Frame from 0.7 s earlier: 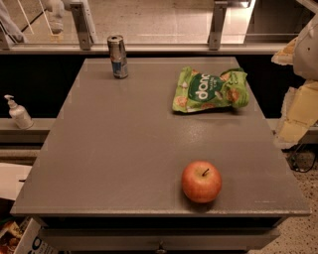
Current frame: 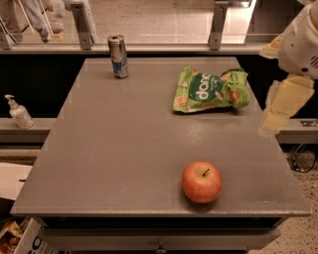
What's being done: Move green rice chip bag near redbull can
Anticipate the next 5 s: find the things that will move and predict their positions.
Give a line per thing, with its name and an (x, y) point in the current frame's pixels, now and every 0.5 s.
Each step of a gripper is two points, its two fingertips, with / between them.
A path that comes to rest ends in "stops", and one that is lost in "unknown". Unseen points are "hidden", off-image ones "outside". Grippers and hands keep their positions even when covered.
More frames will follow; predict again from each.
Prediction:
green rice chip bag: (210, 91) (210, 91) (210, 91) (210, 91) (210, 91) (210, 91) (211, 90) (213, 90) (211, 87) (202, 82) (185, 77)
robot gripper: (265, 133)/(261, 53) (238, 121)/(238, 50) (221, 116)/(220, 51) (212, 114)/(209, 53) (213, 112)/(206, 59) (219, 109)/(213, 61) (222, 102)/(218, 68) (225, 94)/(223, 77) (222, 86)/(221, 76) (211, 77)/(210, 69) (192, 70)/(191, 63)

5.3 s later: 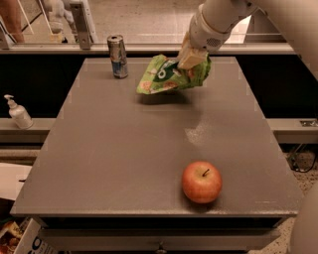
green rice chip bag: (174, 75) (162, 73) (153, 72) (147, 72) (142, 74) (138, 76) (136, 78) stops
redbull can: (118, 57) (118, 57) (118, 57) (117, 57) (114, 56) (111, 56) (108, 56) stops
robot gripper: (179, 67)/(177, 61) (167, 65)/(165, 59) (157, 64)/(156, 58) (150, 64)/(148, 57) (146, 66)/(144, 59) (142, 68)/(139, 61) (140, 72)/(138, 64) (141, 76)/(138, 65) (144, 82)/(139, 64) (155, 92)/(143, 46) (176, 83)/(163, 29)

